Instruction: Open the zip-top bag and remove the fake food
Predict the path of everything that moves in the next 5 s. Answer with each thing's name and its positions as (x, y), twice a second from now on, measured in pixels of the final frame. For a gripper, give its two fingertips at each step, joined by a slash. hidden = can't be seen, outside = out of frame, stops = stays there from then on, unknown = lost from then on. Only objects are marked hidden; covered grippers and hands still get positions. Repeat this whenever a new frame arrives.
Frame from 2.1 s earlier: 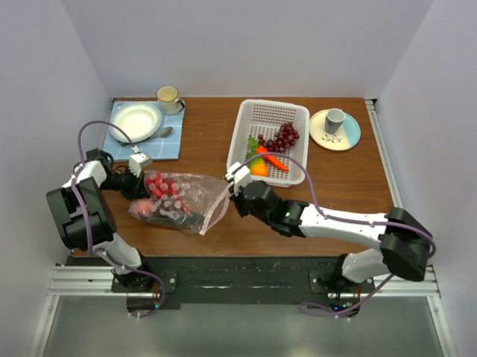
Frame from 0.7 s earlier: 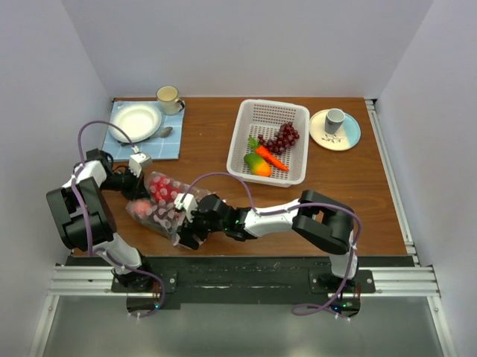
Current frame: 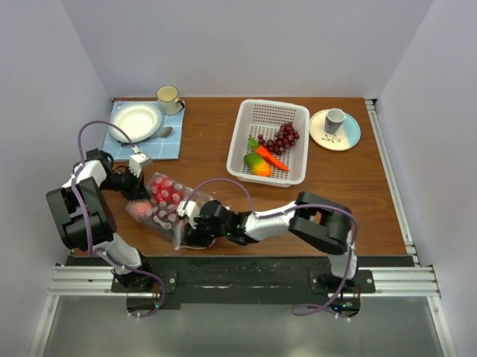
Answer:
clear polka-dot zip-top bag: (170, 210) (175, 206) (182, 196) (183, 197) (183, 198) (183, 198) (181, 197) (176, 201) stops
gray toy fish: (171, 224) (208, 220) hidden (263, 144) hidden (254, 140) stops
red toy chili pepper: (171, 199) (184, 204) (189, 196) (190, 195) (191, 196) (191, 196) (190, 195) (185, 196) (184, 196) stops
dark purple toy plum: (162, 213) (168, 209) (170, 203) (171, 204) (172, 205) (172, 205) (172, 205) (170, 206) stops
red toy bell pepper: (164, 190) (165, 187) (161, 184) (161, 184) (161, 184) (161, 184) (160, 184) stops
robot's right gripper: (189, 241)/(189, 240) (227, 230)/(229, 227) (266, 214)/(270, 211) (275, 159)/(280, 157) (246, 139)/(269, 133) (246, 196)/(246, 196) (225, 194)/(225, 194) (194, 216)/(206, 201) (194, 208)/(204, 194) (193, 207)/(201, 196) (189, 206)/(193, 201)

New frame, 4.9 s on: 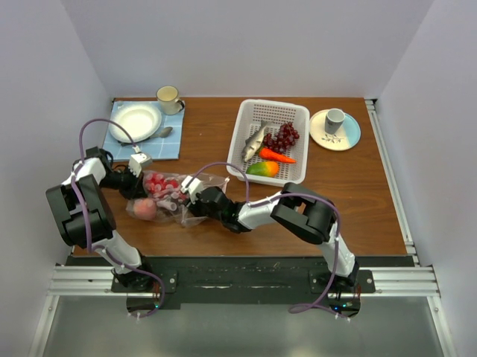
clear polka-dot zip-top bag: (177, 199) (178, 200) (179, 202) (182, 204) (185, 205) (188, 208) (186, 209) stops
red toy chili pepper: (181, 194) (191, 196) (221, 203) (249, 180) hidden (273, 146) stops
dark purple toy plum: (168, 205) (170, 205) (169, 207) (170, 204) (186, 206) (203, 210) (206, 211) (205, 210) (204, 211) (203, 212) hidden
pink toy peach: (145, 209) (145, 209) (143, 209) (148, 201) (165, 201) (179, 208) (180, 211) stops
red toy bell pepper: (157, 184) (159, 184) (159, 185) (163, 179) (177, 182) (187, 189) stops
robot's left gripper: (147, 195)/(147, 195) (147, 195)/(147, 195) (147, 195)/(147, 195) (146, 187)/(146, 187) (151, 173)/(151, 173) (151, 177)/(151, 177) (145, 182)/(153, 191) (140, 149)/(156, 167) (159, 179)/(172, 193) (165, 184)/(177, 200) (165, 185)/(177, 202)
robot's right gripper: (188, 207)/(193, 201) (196, 208)/(197, 208) (224, 215)/(225, 214) (261, 197)/(262, 196) (258, 157)/(272, 153) (256, 173)/(256, 173) (239, 230)/(239, 230) (229, 230)/(229, 230) (223, 229)/(223, 229) (211, 223)/(212, 222) (194, 216)/(213, 198)

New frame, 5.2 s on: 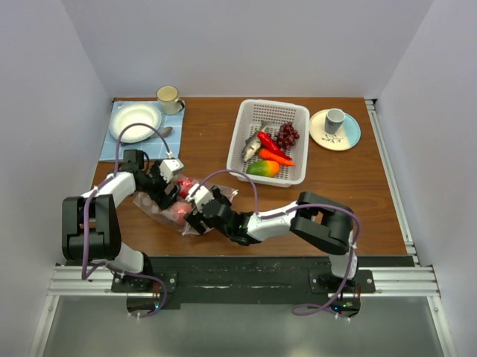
clear polka-dot zip-top bag: (184, 205) (185, 207) (185, 209) (187, 210) (187, 210) (185, 210) (182, 208) (177, 205) (174, 205) (176, 212) (180, 214)
dark purple toy plum: hidden hidden (221, 213) hidden hidden (258, 155) stops
pink toy peach: (180, 213) (176, 218) (179, 218) (179, 218) (180, 218) (179, 218) (178, 216) (173, 214) (168, 215) (171, 221) (174, 222)
red toy bell pepper: (187, 187) (186, 190) (189, 190) (189, 191) (189, 191) (189, 190) (186, 188) (182, 187) (181, 189) (179, 195) (184, 194)
robot's left gripper: (165, 186)/(177, 203) (165, 189)/(176, 206) (165, 190)/(176, 206) (164, 189)/(175, 206) (163, 188)/(175, 205) (163, 187)/(174, 205) (163, 187)/(174, 204) (162, 187)/(173, 204) (155, 183)/(167, 200) (154, 203)/(162, 221) (168, 195)/(176, 213)
robot's right gripper: (194, 217)/(211, 199) (193, 218)/(203, 206) (214, 222)/(226, 208) (258, 156)/(278, 151) (244, 171)/(268, 160) (227, 223)/(227, 223) (195, 224)/(212, 204) (179, 222)/(194, 201) (178, 230)/(192, 208) (183, 233)/(197, 212) (174, 237)/(187, 215)

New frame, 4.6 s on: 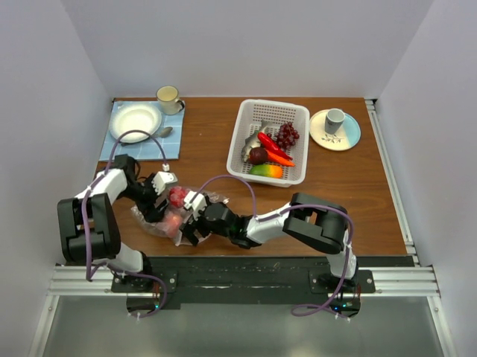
clear polka-dot zip-top bag: (177, 215) (181, 214) (182, 215) (192, 210) (202, 205) (202, 204) (199, 204) (195, 205) (192, 202) (194, 203) (199, 201)
pink toy peach: (172, 224) (174, 221) (177, 222) (199, 217) (219, 206) (219, 201) (213, 207) (211, 210) (209, 206) hidden hidden
red toy bell pepper: (179, 197) (186, 193) (189, 197) (196, 195) (201, 191) (199, 188) (198, 188) (196, 188) (194, 186) stops
robot's left gripper: (156, 202)/(164, 220) (172, 193)/(180, 211) (177, 195)/(183, 213) (175, 195)/(182, 213) (174, 193)/(181, 210) (171, 190)/(179, 208) (170, 190)/(178, 208) (171, 189)/(180, 205) stops
robot's right gripper: (181, 232)/(195, 211) (171, 236)/(183, 215) (168, 236)/(179, 216) (199, 238)/(210, 221) (228, 220)/(238, 210) (250, 199)/(256, 196) (234, 214)/(236, 212) (209, 222)/(227, 205) (201, 211)/(216, 198) (215, 216)/(230, 203) (249, 159)/(270, 152)

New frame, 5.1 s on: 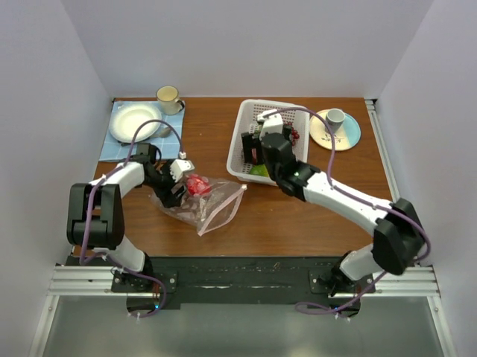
clear polka-dot zip-top bag: (200, 202) (199, 201) (195, 200) (195, 197) (192, 198) (192, 200) (192, 202) (191, 198) (192, 190) stops
red toy bell pepper: (198, 184) (198, 184) (198, 182) (199, 181) (200, 183) (200, 186) (202, 188) (204, 183) (205, 176) stops
robot's left gripper: (171, 187)/(180, 205) (172, 155)/(183, 174) (175, 164)/(189, 179) (173, 166)/(187, 182) (179, 174)/(191, 190) (183, 176)/(192, 194) (182, 176)/(192, 194) (179, 172)/(190, 189) (181, 156)/(195, 172) (180, 135)/(197, 149) (188, 143)/(204, 158)
robot's right gripper: (248, 145)/(274, 139) (249, 171)/(273, 162) (235, 209)/(235, 209) (214, 207)/(219, 203) (202, 206)/(220, 190) (205, 198)/(217, 187) (216, 204)/(216, 204) (209, 210)/(218, 202) (206, 204)/(217, 194) (208, 208)/(219, 198) (208, 209)/(219, 199)

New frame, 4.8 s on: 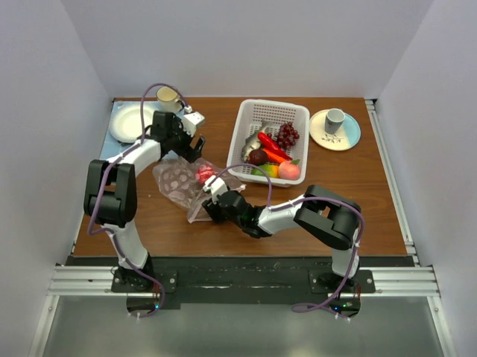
clear polka-dot zip-top bag: (194, 188) (195, 196) (194, 200) (191, 203) (188, 205) (183, 211) (182, 216) stops
red toy bell pepper: (206, 176) (209, 183) (210, 189) (209, 190) (212, 193) (223, 192) (245, 164) (257, 138) (260, 138) (263, 152) (259, 166)
robot's left gripper: (185, 141)/(201, 155) (192, 162)/(206, 178) (192, 172)/(205, 189) (193, 174)/(203, 192) (198, 180)/(207, 199) (182, 178)/(193, 196) (176, 176)/(190, 193) (172, 149)/(190, 163) (172, 151)/(190, 165) (179, 135)/(196, 149) (192, 140)/(207, 153)
robot's right gripper: (208, 209)/(219, 199) (210, 209)/(221, 199) (209, 206)/(228, 190) (201, 204)/(220, 188) (205, 211)/(221, 195) (218, 213)/(234, 196) (246, 138)/(270, 131) (252, 136)/(278, 129) (253, 134)/(279, 126) (251, 154)/(274, 147) (262, 130)/(289, 126)

